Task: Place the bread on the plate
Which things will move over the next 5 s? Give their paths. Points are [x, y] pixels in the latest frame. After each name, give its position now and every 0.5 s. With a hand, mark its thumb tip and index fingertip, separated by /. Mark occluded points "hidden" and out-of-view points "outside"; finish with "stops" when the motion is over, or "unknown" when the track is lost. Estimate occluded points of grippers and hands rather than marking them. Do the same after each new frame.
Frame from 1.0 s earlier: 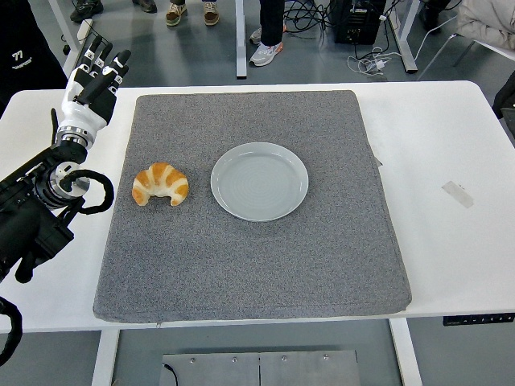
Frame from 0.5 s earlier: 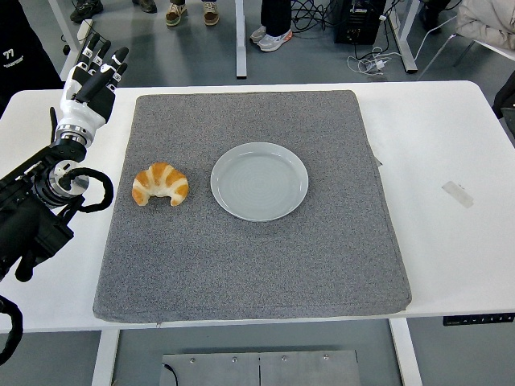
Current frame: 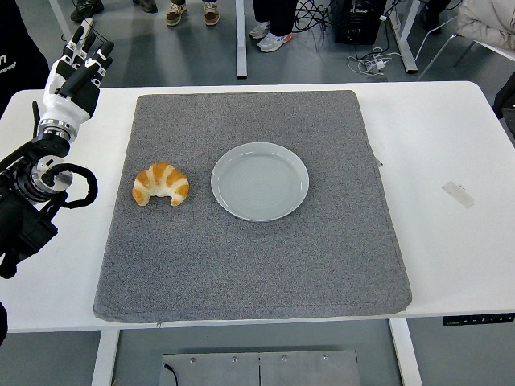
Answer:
croissant: [160, 183] [160, 183] [160, 183] [160, 183] [160, 183] [160, 183] [160, 183] [160, 183] [161, 182] [162, 178] [162, 171]
white and black robot hand: [111, 44]/[93, 35] [106, 30]/[87, 14] [143, 61]/[123, 38] [164, 114]/[158, 45] [162, 153]/[172, 84] [149, 185]/[170, 122] [152, 197]/[176, 135] [157, 196]/[181, 139] [160, 197]/[181, 149] [161, 193]/[179, 164] [161, 186]/[180, 159]

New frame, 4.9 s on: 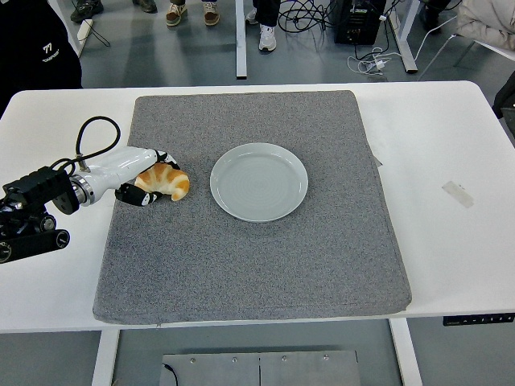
croissant: [162, 180] [163, 130] [209, 138] [239, 152] [242, 162] [244, 177] [244, 177] [244, 178] stops
white and black robot hand: [161, 195]/[179, 168] [163, 144]/[181, 115] [207, 152]/[230, 125] [236, 165]/[261, 141] [240, 174]/[264, 152] [242, 189]/[265, 168] [242, 189]/[264, 167] [242, 193]/[270, 157] [247, 194]/[279, 137] [243, 163]/[269, 105] [190, 93]/[188, 63]

